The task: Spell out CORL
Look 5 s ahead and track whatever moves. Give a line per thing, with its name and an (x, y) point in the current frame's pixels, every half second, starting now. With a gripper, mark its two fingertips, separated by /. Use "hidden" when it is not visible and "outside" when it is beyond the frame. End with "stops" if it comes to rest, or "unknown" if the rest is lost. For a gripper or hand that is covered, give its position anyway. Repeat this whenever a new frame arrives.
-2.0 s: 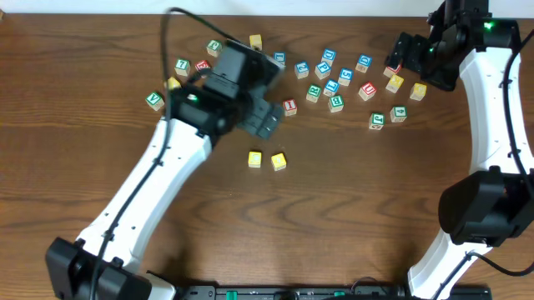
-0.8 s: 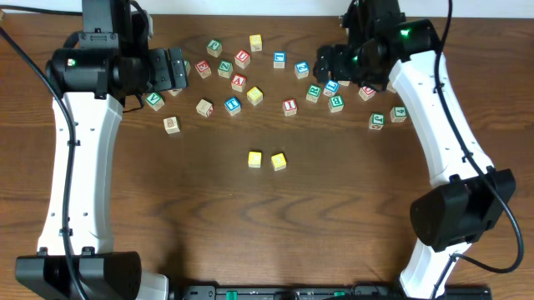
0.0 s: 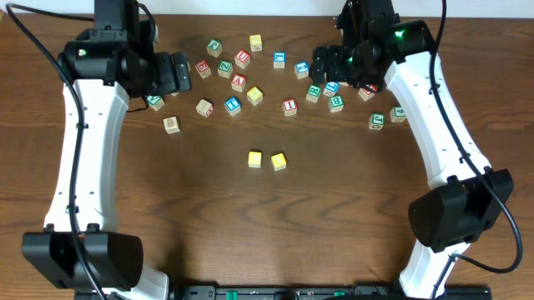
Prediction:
robot's right gripper: (312, 73)/(350, 75) (311, 72)/(348, 75) (310, 70)/(347, 73) (308, 62)/(345, 65) (308, 61)/(344, 64) (310, 61)/(343, 64) (305, 71)/(328, 71) (300, 79)/(321, 72) (300, 91)/(318, 83) (302, 96)/(315, 89) (307, 98)/(313, 96)

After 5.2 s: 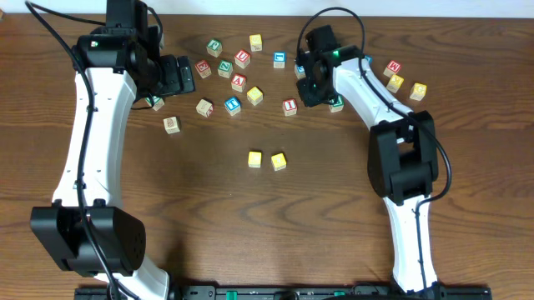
green R block: hidden (323, 95) (303, 129) (298, 150) (297, 152) stops
robot's right gripper: (307, 99)/(314, 97) (320, 89)/(328, 88) (297, 134)/(304, 132) (294, 152)/(301, 150) (291, 154)/(302, 152) (289, 157)/(300, 155) (290, 124)/(306, 122) (320, 85)/(340, 86) (317, 75)/(337, 70) (320, 82)/(334, 77) (322, 85)/(336, 80)

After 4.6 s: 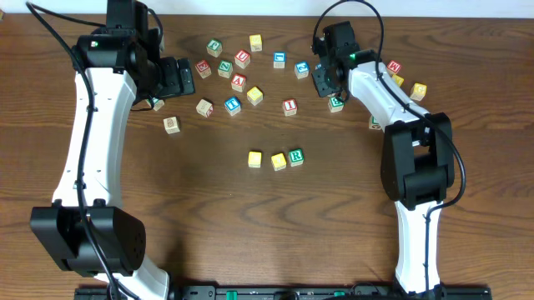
green R block: (296, 157) (296, 157) (296, 157) (296, 157) (296, 157) (296, 157) (296, 157) (295, 157) (292, 158) (288, 160) (284, 161)
blue L block: hidden hidden hidden hidden hidden (320, 130) (315, 160) (311, 161) (307, 158) (303, 160) (299, 162)
robot's right gripper: (320, 84)/(335, 79) (322, 85)/(336, 80) (326, 89)/(335, 86) (325, 88)/(332, 87) (329, 81)/(337, 79) (314, 134)/(321, 133) (312, 161)/(320, 160) (306, 161)/(314, 161) (305, 156)/(314, 156) (300, 160)/(309, 159) (294, 162)/(303, 162)

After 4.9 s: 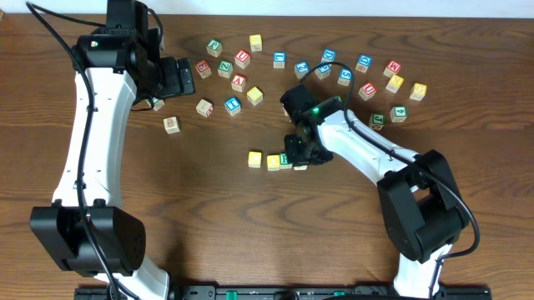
yellow O block: (274, 163) (267, 163) (265, 163) stops
green R block: (285, 161) (280, 161) (277, 161) (277, 161) stops
blue L block: (300, 162) (295, 162) (294, 163) (295, 163) (293, 163) (290, 163) stops
robot's left gripper: (145, 93)/(188, 85) (145, 93)/(188, 85) (145, 93)/(188, 85) (145, 93)/(188, 85) (146, 93)/(188, 85) (146, 93)/(188, 85) (146, 93)/(188, 85) (147, 96)/(187, 88) (208, 110)/(209, 110) (247, 128)/(249, 128) (248, 133)/(249, 133)
robot's right gripper: (296, 161)/(305, 161) (289, 160)/(298, 160) (287, 158)/(298, 157) (296, 153)/(308, 153) (306, 165)/(315, 164) (305, 168)/(314, 168) (296, 163)/(306, 163) (293, 153)/(304, 153) (310, 135)/(320, 136) stops

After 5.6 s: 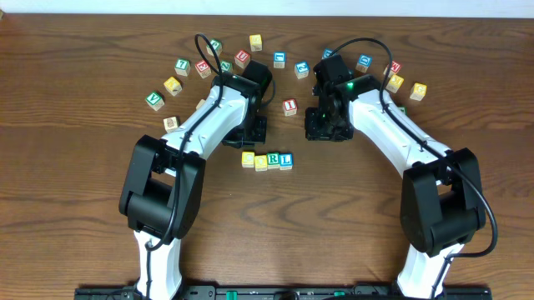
robot's left gripper: (244, 143)/(246, 143) (245, 146)/(246, 146) (249, 148)/(250, 148) (248, 150)/(250, 150) (247, 152)/(249, 152) (249, 143)/(251, 143) (250, 143)/(251, 144) (248, 147)/(249, 147) (247, 149)/(248, 149) (247, 150)/(248, 150) (214, 130)/(215, 130)

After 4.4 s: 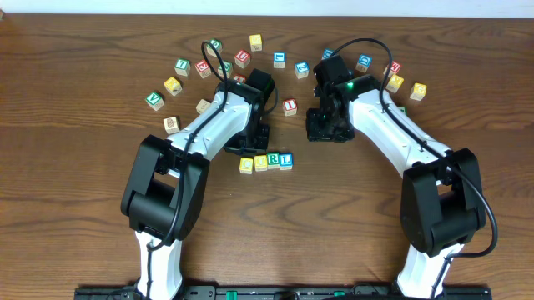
robot's left gripper: (247, 151)/(248, 151) (222, 131)/(224, 130) (220, 165)/(222, 165) (220, 174)/(221, 174) (220, 178)/(222, 178) (221, 184)/(222, 184) (227, 181)/(228, 181) (230, 181)/(231, 180) (237, 179)/(239, 178) (241, 177)/(242, 177) (246, 169)/(247, 169)
robot's right gripper: (310, 136)/(324, 137) (309, 135)/(324, 135) (307, 133)/(324, 133) (314, 136)/(315, 136) (323, 139)/(323, 139) (313, 153)/(313, 153) stops

